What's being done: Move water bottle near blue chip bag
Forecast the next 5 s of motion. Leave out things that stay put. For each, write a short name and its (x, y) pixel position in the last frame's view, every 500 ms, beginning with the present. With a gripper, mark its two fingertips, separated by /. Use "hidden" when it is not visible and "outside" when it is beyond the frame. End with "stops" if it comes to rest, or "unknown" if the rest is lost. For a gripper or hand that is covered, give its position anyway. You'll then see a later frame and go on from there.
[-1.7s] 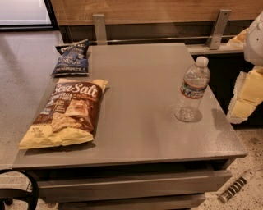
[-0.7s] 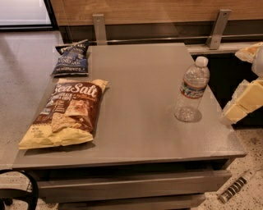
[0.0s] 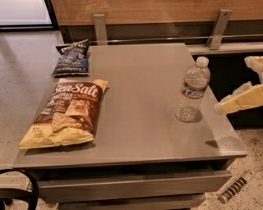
clear plastic water bottle: (192, 90) (192, 90) (192, 90) (192, 90) (192, 90) (192, 90) (192, 89) (191, 88) (190, 88) (193, 69) (183, 41)
robot gripper: (216, 108)/(246, 60) (214, 103)/(246, 62) (208, 100)/(241, 60) (199, 99)/(232, 59) (188, 98)/(220, 61) (177, 96)/(207, 64) (175, 90)/(197, 67) (176, 84)/(191, 70) (176, 83)/(189, 69) (178, 64)/(191, 50) (168, 37)/(181, 24)

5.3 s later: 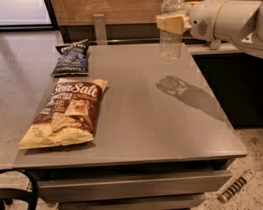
clear plastic water bottle: (172, 24) (150, 18) (129, 19) (120, 27) (109, 30) (109, 31) (103, 32) (102, 37) (102, 42) (99, 42) (99, 43)
robot gripper: (157, 20)/(170, 8) (135, 14)/(148, 5) (115, 15)/(127, 5) (107, 23)/(119, 13) (96, 26)/(108, 16) (96, 27)/(108, 17) (90, 29)/(102, 19) (90, 33)/(101, 23) (90, 38)/(101, 28) (88, 38)/(99, 29) (87, 39)/(98, 30)

